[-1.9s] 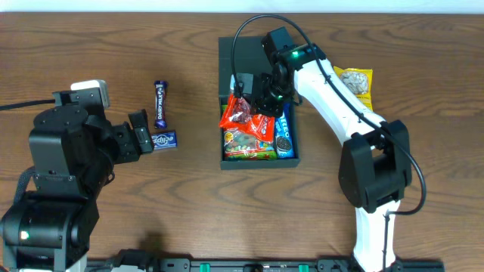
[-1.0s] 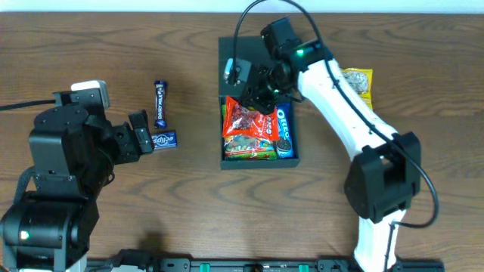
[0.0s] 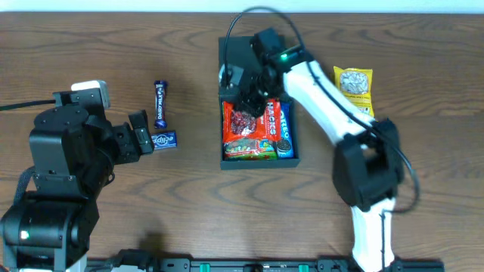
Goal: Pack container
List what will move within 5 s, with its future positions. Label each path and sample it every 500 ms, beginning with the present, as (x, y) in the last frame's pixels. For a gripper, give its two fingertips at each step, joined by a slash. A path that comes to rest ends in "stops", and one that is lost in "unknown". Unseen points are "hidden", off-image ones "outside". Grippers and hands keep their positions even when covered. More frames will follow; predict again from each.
yellow Hacks candy bag: (353, 94) (353, 94) (353, 94) (354, 93) (355, 90) (360, 67) (340, 43) (277, 66) (254, 115) (251, 138) (251, 143)
right gripper: (237, 106)/(256, 116) (328, 39)/(335, 62) (340, 60)/(344, 78) (348, 75)/(350, 89) (349, 78)/(351, 90) (356, 64)/(358, 73) (341, 44)/(344, 55) (285, 62)/(292, 71) (258, 108)/(266, 114) (252, 134)/(261, 137) (249, 137)/(264, 140)

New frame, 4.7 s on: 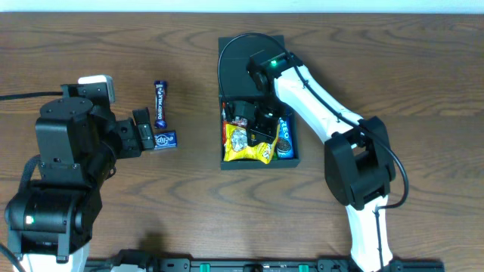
left gripper: (153, 147)/(147, 110) (153, 147)/(147, 111) (153, 147)/(147, 111) (153, 148)/(147, 111) (153, 148)/(147, 111) (153, 149)/(147, 112) (153, 149)/(148, 112) (160, 138)/(156, 103) (175, 112)/(176, 83) (174, 111)/(176, 90) (161, 109)/(170, 103)
right gripper: (250, 141)/(261, 143) (249, 134)/(266, 139) (247, 128)/(271, 135) (255, 142)/(275, 147) (257, 138)/(276, 145) (255, 121)/(274, 130) (253, 107)/(273, 118) (251, 119)/(287, 135) (288, 110)/(323, 133) (297, 111)/(334, 136) (297, 109)/(334, 134)

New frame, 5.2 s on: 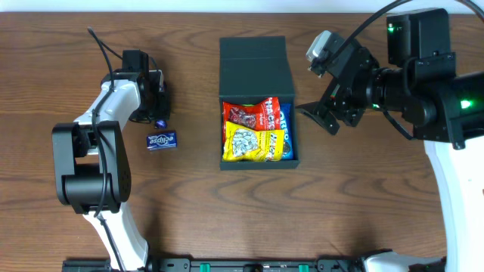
Dairy Milk chocolate bar: (160, 104) (160, 99) (155, 59) (213, 44) (255, 95) (282, 125) (284, 127) stops
left gripper: (156, 108)/(167, 108) (156, 103)/(165, 103) (150, 64)/(161, 64) (206, 51)/(216, 53) (250, 100)/(260, 101) (278, 128)/(287, 128) (278, 130)/(291, 130) (270, 115)/(286, 115) (208, 114)/(227, 104) (134, 117)/(155, 94) (132, 131)/(148, 105)
right gripper: (296, 108)/(334, 134) (302, 101)/(337, 129) (346, 63)/(363, 95) (402, 53)/(409, 88) (413, 54)/(418, 89) (418, 54)/(423, 89) (418, 54)/(423, 89) (418, 54)/(423, 89) (417, 54)/(423, 89) stops

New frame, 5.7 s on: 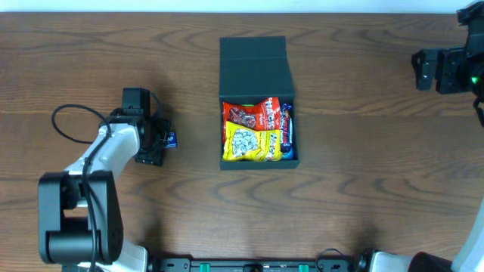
blue Eclipse mint pack: (162, 141) (162, 143) (160, 134) (129, 62) hidden (266, 121) (273, 128) (274, 131) stops
left gripper: (157, 154)/(162, 128) (159, 151)/(163, 134) (156, 142)/(163, 125) (125, 71)/(138, 56) (206, 85)/(219, 73) (259, 122)/(276, 122) (265, 129)/(282, 129) (228, 99)/(246, 95) (196, 76)/(213, 69) (185, 80)/(195, 75) (183, 79)/(186, 76)
right gripper: (414, 54)/(420, 89) (414, 54)/(420, 89) (414, 54)/(420, 89) (414, 54)/(420, 89) (414, 54)/(420, 89) (414, 54)/(420, 89) (414, 54)/(420, 89) (401, 58)/(412, 89) (384, 64)/(398, 89) (351, 76)/(359, 89) (318, 85)/(321, 89)

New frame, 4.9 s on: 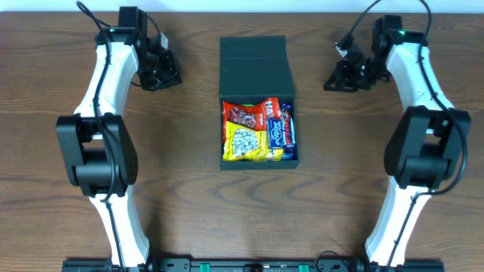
dark green box with hinged lid: (258, 104) (258, 104) (258, 104) (257, 103) (257, 100) (257, 91) (258, 92) (257, 102) (258, 117) (259, 131) (259, 131)
left gripper: (177, 83)/(181, 80) (199, 75)/(202, 72) (211, 75)/(214, 72) (218, 80)/(221, 77) (219, 76)/(221, 73) (217, 63)/(219, 59) (211, 56)/(212, 51) (205, 71)/(207, 68) (199, 84)/(202, 80) (191, 95)/(194, 91) (168, 130)/(171, 125)
right gripper: (324, 86)/(327, 90) (304, 83)/(307, 87) (297, 75)/(301, 79) (291, 79)/(294, 83) (290, 75)/(293, 79) (294, 60)/(296, 65) (302, 60)/(305, 65) (304, 72)/(307, 76) (303, 79)/(306, 83) (304, 85)/(307, 88) (329, 108)/(333, 113)

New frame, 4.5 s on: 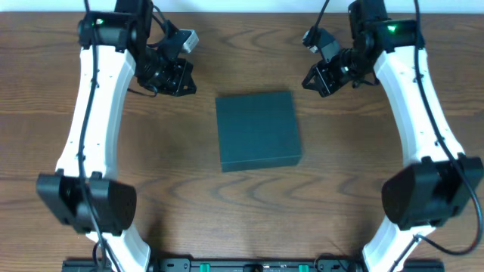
left gripper: (193, 93)/(196, 90) (169, 125)/(173, 120) (169, 201)/(172, 197) (176, 238)/(182, 225) (182, 260)/(192, 237) (178, 248)/(187, 216) (175, 218)/(178, 180) (176, 207)/(177, 168) stops
right gripper: (302, 84)/(306, 88) (328, 103)/(331, 108) (331, 186)/(335, 192) (323, 212)/(335, 230) (313, 215)/(336, 250) (311, 215)/(336, 255) (311, 215)/(336, 255) (311, 215)/(336, 255) (311, 215)/(336, 255) (319, 201)/(338, 242) (324, 187)/(337, 228)

